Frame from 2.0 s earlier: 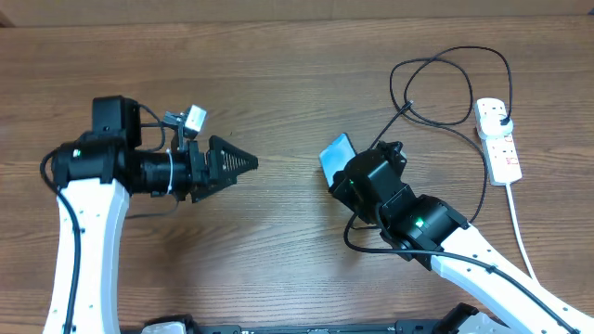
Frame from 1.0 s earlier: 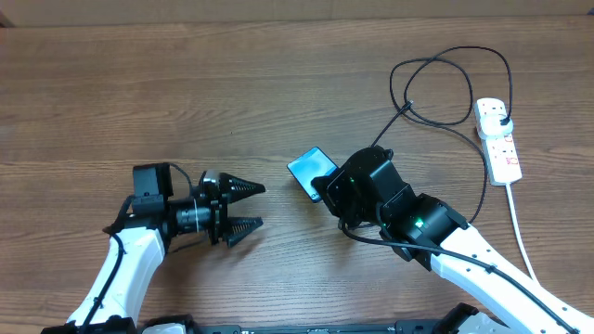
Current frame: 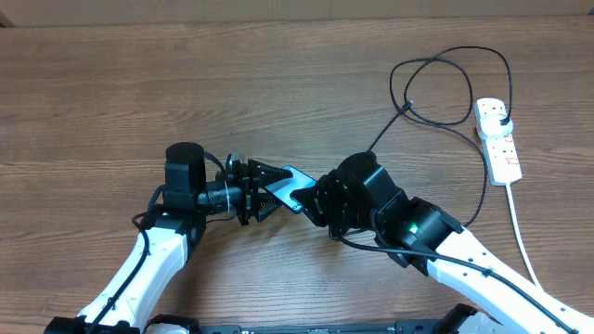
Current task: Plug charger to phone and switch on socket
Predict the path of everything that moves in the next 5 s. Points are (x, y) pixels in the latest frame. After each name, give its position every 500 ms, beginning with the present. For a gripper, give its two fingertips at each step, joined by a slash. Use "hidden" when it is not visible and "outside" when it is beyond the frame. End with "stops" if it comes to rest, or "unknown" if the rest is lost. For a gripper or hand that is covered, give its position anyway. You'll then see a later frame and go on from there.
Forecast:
Galaxy smartphone: (298, 190) (296, 193) (296, 189) (285, 186) (281, 194) (285, 199) stops
robot's left gripper: (288, 195)/(290, 174) (294, 192)/(295, 174) (295, 187)/(295, 181) (289, 180)/(289, 179) (278, 190)/(279, 189) (287, 195)/(287, 195) stops
robot's right gripper: (296, 199)/(296, 199) (294, 198)/(294, 198) (293, 195)/(293, 197) (291, 203)/(295, 219) (322, 193)/(334, 221) (372, 152)/(391, 175) (393, 119)/(410, 137) (391, 108)/(406, 120) (393, 111)/(403, 120) (386, 117)/(393, 122) (391, 139)/(391, 139)

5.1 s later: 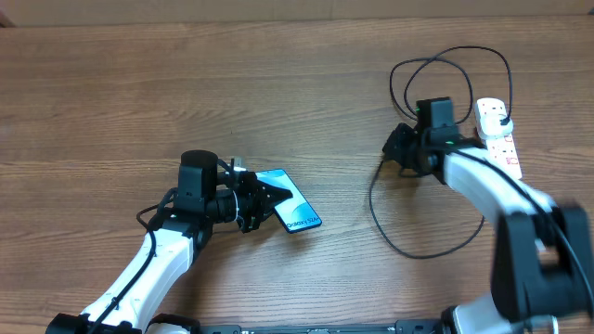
Galaxy smartphone: (288, 200) (290, 163) (293, 157) (300, 148) (304, 127) (310, 130) (318, 135) (331, 137) (329, 130) stops
black charger cable: (441, 135) (436, 154) (433, 161) (427, 161) (421, 161) stops
robot's left gripper: (288, 196)/(289, 195) (295, 158)/(296, 157) (300, 150)/(300, 150) (306, 141)/(306, 141) (310, 117)/(310, 117) (318, 125)/(318, 125) (321, 132)/(321, 132) (338, 133)/(338, 133) (336, 126)/(336, 126) stops
robot's right gripper: (391, 146)/(391, 146) (383, 219)/(383, 219) (373, 243)/(373, 243) (345, 232)/(345, 232) (331, 225)/(331, 225) (333, 228)/(333, 228) (337, 227)/(337, 227) (338, 215)/(338, 215) (337, 212)/(337, 212) stops

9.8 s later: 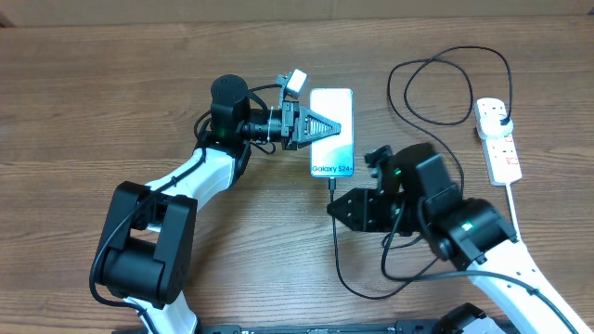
Galaxy smartphone: (331, 133) (333, 133) (335, 135) (335, 133) (329, 148) (323, 162) (317, 177) (313, 178) (309, 179) (305, 180) (303, 181)
robot's left gripper: (340, 129)/(340, 129) (342, 130)/(342, 130) (343, 133)/(343, 133) (344, 131)/(344, 131) (351, 137)/(351, 137) (386, 152)/(386, 152) (320, 175)/(320, 174) (298, 173)/(299, 173) (307, 180)/(313, 178) (304, 182)/(316, 177) (298, 183)/(313, 178)
robot's right gripper: (331, 210)/(343, 210) (327, 199)/(335, 199) (328, 196)/(328, 196) (327, 193)/(327, 193) (329, 190)/(349, 190) (387, 222)/(438, 222) (401, 231)/(452, 230) (401, 230)/(452, 229) (402, 231)/(453, 231) (403, 229)/(454, 229) (395, 229)/(445, 232)

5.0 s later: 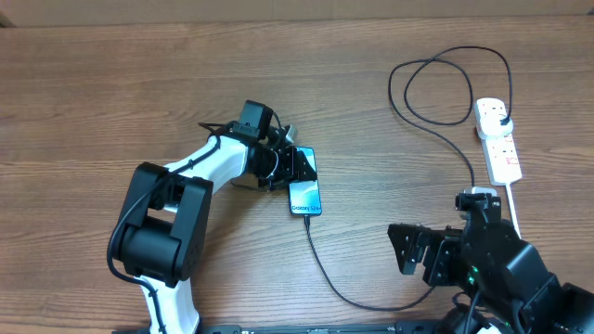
robot's left gripper: (298, 183)/(313, 178) (293, 183)/(311, 175) (289, 183)/(308, 173) (287, 183)/(309, 172) (287, 178)/(310, 169) (282, 172)/(315, 164) (224, 158)/(272, 154) (170, 216)/(227, 216) (168, 221)/(225, 221) (142, 229)/(200, 220) (111, 261)/(171, 249)
robot's right gripper: (395, 229)/(445, 232) (391, 219)/(436, 234) (380, 214)/(427, 231) (366, 211)/(414, 229) (361, 204)/(408, 224) (360, 195)/(399, 223) (426, 204)/(427, 204) (506, 168)/(506, 168) (499, 149)/(499, 149) (534, 142)/(534, 142) (531, 140)/(531, 140)

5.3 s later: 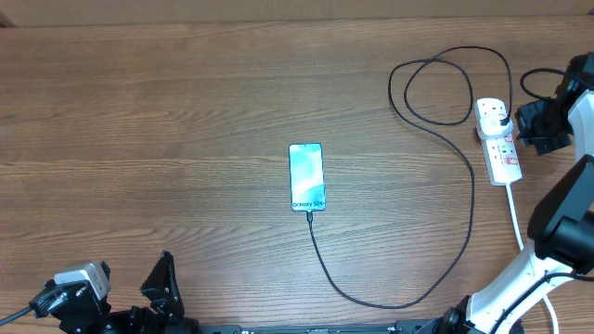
robot's left gripper: (109, 265)/(169, 254) (109, 266)/(169, 254) (109, 266)/(169, 254) (109, 266)/(168, 254) (113, 283)/(172, 270) (115, 292)/(173, 278) (115, 292)/(173, 278) (103, 315)/(161, 298) (99, 328)/(157, 311) (98, 332)/(156, 316) outside/(152, 314)
robot's right gripper: (523, 138)/(523, 138) (520, 137)/(520, 137) (514, 132)/(514, 132) (518, 137)/(518, 137) (521, 136)/(521, 136) (511, 140)/(511, 140) (511, 145)/(511, 145) (582, 103)/(582, 103) outside outside (588, 155)/(590, 152)

